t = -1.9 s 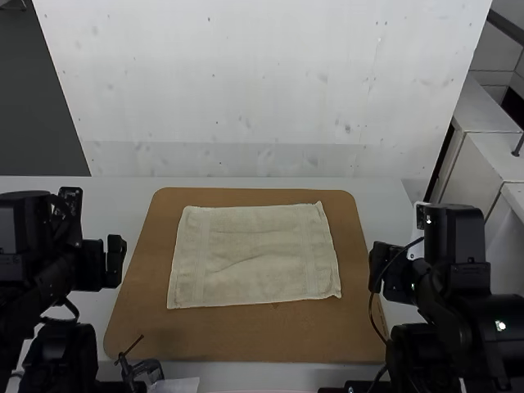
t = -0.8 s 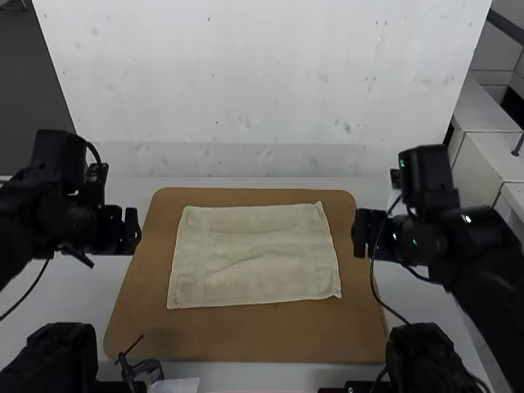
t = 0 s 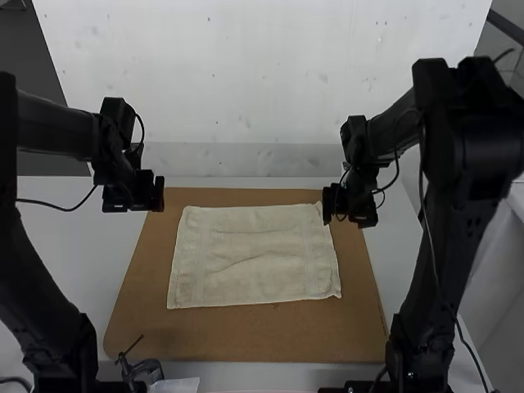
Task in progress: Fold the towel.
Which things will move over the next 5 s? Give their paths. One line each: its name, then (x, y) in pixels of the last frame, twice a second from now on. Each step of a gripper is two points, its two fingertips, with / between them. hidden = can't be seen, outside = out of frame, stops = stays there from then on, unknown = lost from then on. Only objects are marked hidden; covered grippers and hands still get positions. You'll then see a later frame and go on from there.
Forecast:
beige towel: (255, 255) (255, 255) (255, 255) (255, 255) (255, 255) (255, 253) (257, 238) (259, 223) (259, 234) (259, 246) (259, 250)
left gripper: (161, 210)/(124, 210) (164, 208)/(128, 208) (168, 211)/(133, 211) (191, 210)/(159, 209) (190, 214)/(174, 214) (189, 208)/(181, 207) (190, 190)/(187, 190) (190, 181)/(187, 180) (184, 207)/(181, 207) (179, 234)/(176, 233) (182, 240)/(173, 240)
right gripper: (326, 224)/(360, 227) (317, 218)/(345, 219) (314, 212)/(325, 211) (314, 211)/(318, 211) (314, 211)/(318, 211) (315, 208)/(319, 208) (314, 187)/(318, 187) (316, 171)/(320, 171) (324, 199)/(328, 199) (332, 226)/(337, 226) (333, 234)/(338, 234)

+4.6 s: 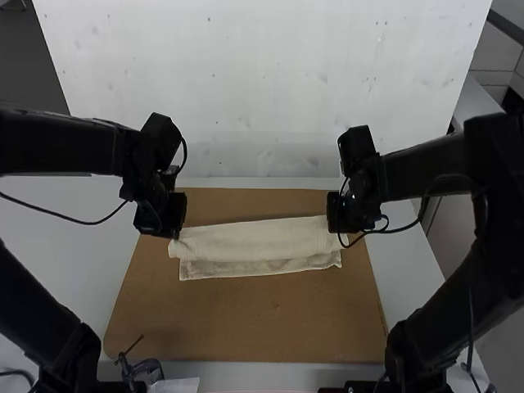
beige towel: (259, 248) (259, 251) (260, 253) (260, 255) (260, 255) (259, 255) (260, 255) (271, 252) (282, 249) (284, 246) (273, 243)
left gripper: (178, 239)/(174, 238) (183, 241)/(173, 240) (188, 242)/(172, 242) (192, 244)/(170, 243) (191, 224)/(154, 226) (190, 220)/(153, 223) (189, 216)/(152, 219) (188, 221)/(151, 223) (187, 225)/(150, 227) (185, 228)/(148, 231) (180, 230)/(142, 234)
right gripper: (334, 232)/(338, 232) (332, 234)/(338, 234) (331, 237)/(337, 237) (329, 239)/(337, 240) (325, 246)/(345, 249) (327, 250)/(344, 252) (327, 249)/(333, 249) (318, 241)/(324, 241) (309, 234)/(314, 233) (291, 229)/(296, 228) (258, 228)/(263, 226)

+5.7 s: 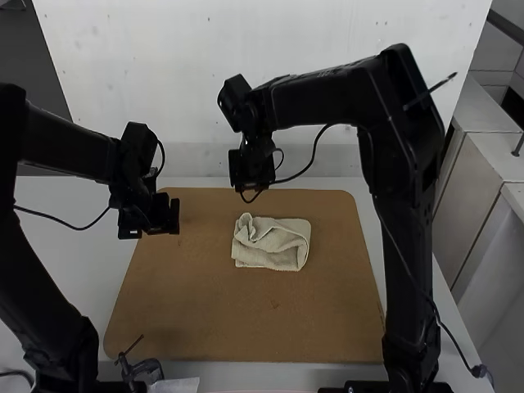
left gripper: (178, 233)/(140, 237) (179, 233)/(142, 236) (180, 237)/(142, 239) (180, 236)/(142, 239) (180, 235)/(142, 238) (178, 235)/(141, 238) (174, 230)/(137, 234) (171, 220)/(133, 226) (169, 213)/(130, 219) (167, 198)/(125, 201) (162, 175)/(116, 178)
right gripper: (238, 192)/(258, 190) (255, 217)/(270, 218) (253, 240)/(264, 237) (244, 241)/(254, 239) (236, 242)/(243, 241) (229, 233)/(244, 229) (246, 210)/(279, 205) (293, 205)/(330, 205) (336, 220)/(376, 223) (368, 208)/(412, 217) (382, 201)/(428, 208)

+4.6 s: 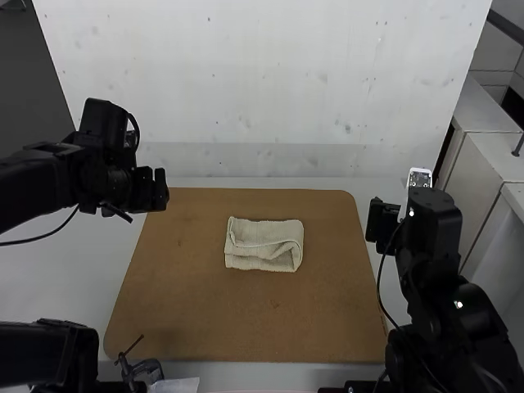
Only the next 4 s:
left gripper: (166, 195)/(124, 197) (161, 170)/(115, 173) (138, 186)/(92, 193) (115, 202)/(68, 213) (116, 219)/(69, 227) (122, 236)/(74, 240) (126, 246)/(78, 247) stops
right gripper: (374, 205)/(418, 214) (384, 201)/(431, 206) (382, 200)/(429, 206) (380, 199)/(427, 205) (376, 218)/(424, 223) (373, 243)/(420, 246) (372, 255)/(418, 259) (372, 250)/(417, 258) (370, 248)/(415, 258)

